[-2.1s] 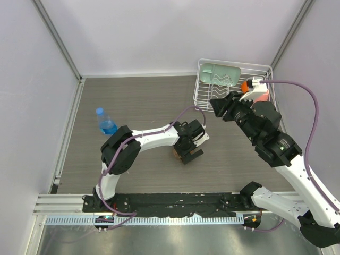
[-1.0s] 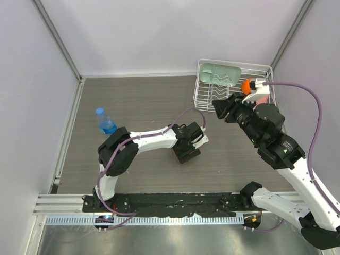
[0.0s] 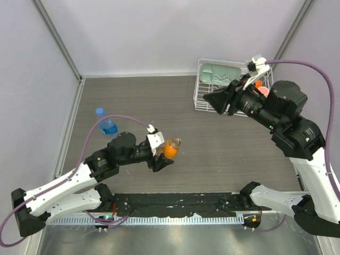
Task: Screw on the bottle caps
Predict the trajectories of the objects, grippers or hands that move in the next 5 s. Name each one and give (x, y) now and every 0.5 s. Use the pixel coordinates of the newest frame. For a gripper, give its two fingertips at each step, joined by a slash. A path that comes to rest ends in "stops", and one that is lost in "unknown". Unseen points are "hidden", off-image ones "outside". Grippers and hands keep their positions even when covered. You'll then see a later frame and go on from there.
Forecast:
orange juice bottle: (171, 149) (173, 140) (175, 140) (161, 134) (160, 134) (160, 135) (159, 134) (160, 135) (160, 133) (158, 130) (158, 128)
orange bottle cap: hidden (190, 108) (178, 112) (169, 116) (161, 119) (159, 119) (159, 120) (161, 121) (161, 119) (159, 116) (159, 115)
robot's left gripper: (168, 146)/(173, 160) (178, 138)/(182, 154) (180, 140)/(184, 155) (168, 130)/(173, 145) (167, 130)/(171, 145) (167, 131)/(171, 146) (166, 131)/(171, 145) (166, 132)/(170, 146) (165, 130)/(170, 143) (163, 127)/(169, 140) (163, 127)/(169, 139)
robot's right gripper: (205, 95)/(213, 91) (188, 110)/(193, 102) (171, 113)/(175, 104) (161, 120)/(164, 110) (153, 121)/(156, 112) (151, 122)/(154, 113) (151, 123)/(154, 114) (154, 124)/(157, 115) (152, 120)/(156, 112) (151, 116)/(159, 109) (150, 117)/(160, 110)

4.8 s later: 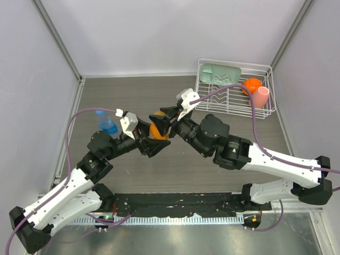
orange juice bottle: (159, 130) (156, 124) (155, 130) (156, 140) (157, 145) (157, 146) (157, 144) (157, 142) (158, 140) (157, 137) (157, 134)
orange bottle cap: (160, 116) (156, 112) (155, 117) (156, 127) (158, 133) (157, 133) (156, 131) (158, 129) (160, 128) (158, 124) (157, 120)
robot's left gripper: (163, 128)/(169, 140) (161, 123)/(168, 135) (158, 121)/(165, 134) (164, 134)/(166, 151) (166, 140)/(166, 157) (166, 140)/(166, 157) (165, 139)/(166, 156) (165, 138)/(166, 154) (165, 136)/(166, 152) (164, 134)/(167, 149) (162, 130)/(167, 144)
robot's right gripper: (151, 116)/(159, 110) (146, 124)/(158, 113) (151, 133)/(163, 116) (167, 132)/(167, 111) (162, 142)/(156, 123) (157, 141)/(152, 123) (154, 138)/(151, 128) (155, 136)/(153, 127) (157, 135)/(155, 125) (156, 131)/(155, 122) (153, 126)/(156, 117)

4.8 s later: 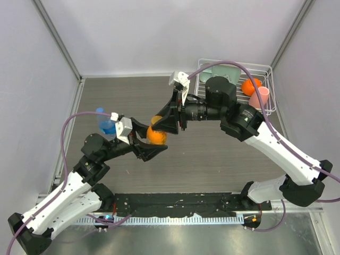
orange juice bottle: (157, 134) (156, 133) (156, 137) (157, 142) (157, 146) (158, 145) (157, 141) (157, 137) (156, 130) (154, 126) (154, 129)
orange bottle cap: (157, 121) (158, 120) (158, 125) (158, 130) (159, 135) (160, 132) (159, 129) (159, 124) (156, 118) hidden hidden
robot's left gripper: (162, 131)/(167, 145) (162, 130)/(166, 143) (159, 125)/(165, 139) (164, 137)/(165, 153) (166, 142)/(165, 159) (166, 140)/(166, 156) (165, 137)/(166, 154) (163, 132)/(166, 147) (160, 126)/(166, 140) (154, 118)/(163, 130) (152, 115)/(162, 127)
robot's right gripper: (152, 127)/(155, 118) (153, 125)/(156, 116) (156, 128)/(160, 116) (168, 131)/(167, 111) (161, 136)/(156, 121) (158, 138)/(153, 125) (156, 135)/(153, 125) (155, 129)/(154, 119) (152, 123)/(154, 115) (149, 115)/(156, 110) (147, 120)/(159, 113)

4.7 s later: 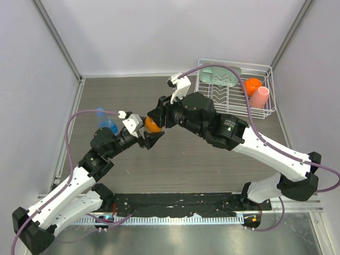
orange juice bottle: (153, 124) (154, 133) (156, 141) (157, 147) (157, 145) (157, 139) (155, 130) (151, 123) (148, 123) (154, 141) (156, 149)
orange bottle cap: hidden hidden hidden (157, 135) (156, 134) (156, 127) (155, 119) (152, 112) hidden (158, 138) (158, 138)
robot's left gripper: (154, 119)/(163, 130) (151, 113)/(161, 125) (164, 132)/(166, 148) (166, 145)/(164, 161) (166, 142)/(165, 158) (166, 139)/(165, 156) (160, 122)/(166, 136) (152, 116)/(161, 128) (149, 113)/(159, 125) (164, 136)/(166, 153) (166, 148)/(163, 164)
robot's right gripper: (150, 114)/(158, 110) (147, 120)/(161, 111) (168, 136)/(168, 116) (160, 143)/(153, 124) (156, 144)/(149, 130) (154, 138)/(150, 129) (152, 120)/(155, 112) (145, 111)/(154, 107) (140, 109)/(159, 100) (163, 134)/(164, 113) (158, 147)/(152, 132)

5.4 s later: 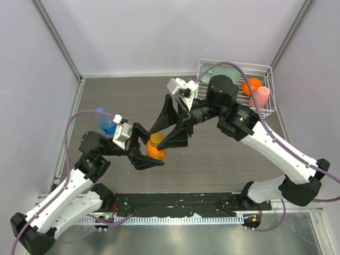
orange juice bottle: (156, 149) (156, 149) (156, 146) (156, 131) (153, 127) (151, 123) (154, 134) (157, 147) (156, 145) (156, 144) (156, 138)
orange bottle cap: (157, 138) (156, 137) (156, 133) (154, 118) hidden (149, 112) (155, 123) (159, 136) (158, 133) (157, 132) (156, 127)
robot's left gripper: (166, 145)/(164, 162) (166, 145)/(164, 162) (165, 140)/(165, 157) (161, 126)/(166, 139) (157, 122)/(164, 133) (154, 121)/(162, 131) (160, 129)/(165, 143) (165, 144)/(164, 160) (165, 141)/(165, 157) (165, 141)/(165, 156) (164, 136)/(165, 151)
robot's right gripper: (157, 147)/(150, 132) (153, 146)/(147, 132) (151, 140)/(147, 131) (146, 122)/(147, 114) (144, 112)/(150, 107) (143, 108)/(154, 103) (162, 111)/(171, 96) (158, 140)/(155, 124) (157, 141)/(153, 127) (154, 137)/(152, 128) (151, 133)/(150, 124)

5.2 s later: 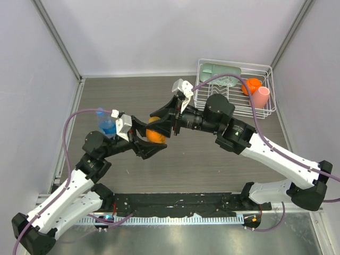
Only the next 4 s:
orange juice bottle: (156, 133) (152, 127) (151, 128) (149, 130) (148, 134) (141, 139) (134, 141) stops
orange bottle cap: (155, 121) (152, 115) (151, 117) (150, 118) (147, 122) (137, 128) (132, 134) (132, 137) (132, 139)
robot's left gripper: (162, 130)/(166, 143) (155, 121)/(163, 133) (150, 117)/(159, 128) (156, 124)/(162, 138) (150, 124)/(160, 143) (100, 119)/(123, 128) (98, 124)/(120, 129) (99, 124)/(122, 128) (106, 118)/(128, 123)
robot's right gripper: (146, 125)/(150, 116) (142, 119)/(151, 111) (145, 128)/(157, 116) (143, 125)/(151, 116) (143, 127)/(150, 118) (131, 133)/(138, 126) (127, 134)/(133, 129) (128, 138)/(135, 133) (128, 141)/(142, 130)

